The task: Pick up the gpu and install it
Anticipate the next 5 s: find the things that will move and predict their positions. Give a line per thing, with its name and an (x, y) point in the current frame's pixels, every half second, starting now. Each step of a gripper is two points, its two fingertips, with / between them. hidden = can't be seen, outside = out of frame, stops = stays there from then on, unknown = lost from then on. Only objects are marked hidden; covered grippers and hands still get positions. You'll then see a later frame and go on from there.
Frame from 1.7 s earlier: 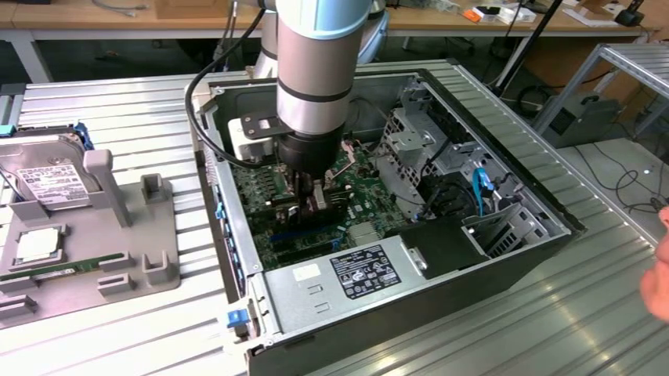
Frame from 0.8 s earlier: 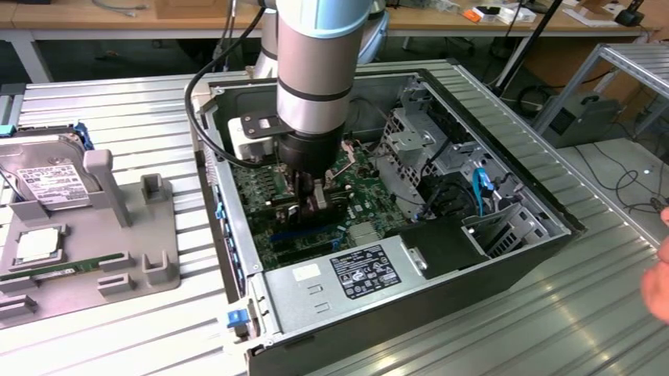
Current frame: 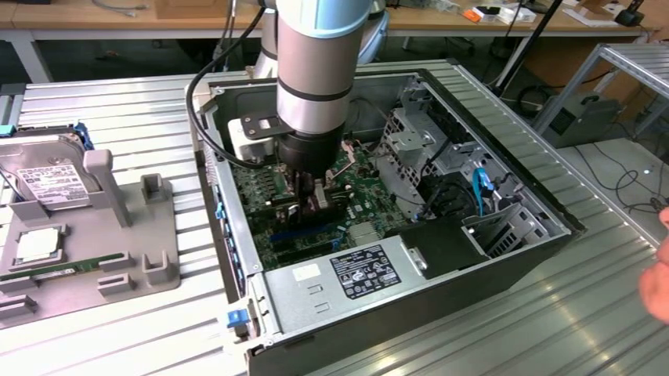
gripper: (299, 208)/(303, 217) (299, 209)/(302, 218) (299, 209)/(302, 218) (299, 210)/(302, 218) (299, 210)/(302, 219) (299, 211)/(302, 220) (298, 208)/(303, 222) (298, 202)/(304, 218) (298, 181)/(304, 194) (301, 173)/(301, 174) (301, 170)/(302, 171)

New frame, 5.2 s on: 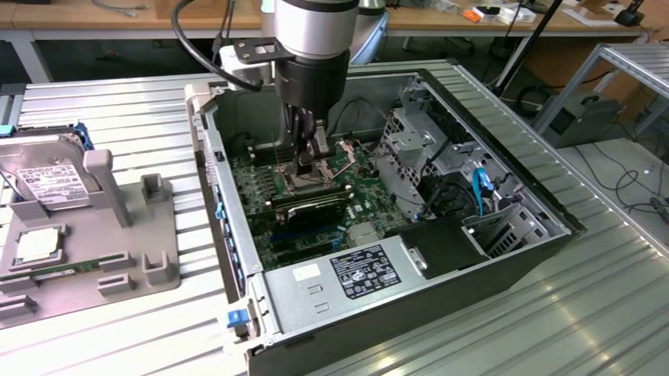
gripper: (301, 170)/(302, 170) (297, 173)/(297, 173) (288, 184)/(288, 184) (287, 198)/(287, 198) (287, 201)/(287, 201) (287, 203)/(287, 204) (285, 207)/(285, 207) (282, 212)/(282, 213) (282, 209)/(283, 209) (287, 206)/(287, 207) (286, 204)/(287, 204)

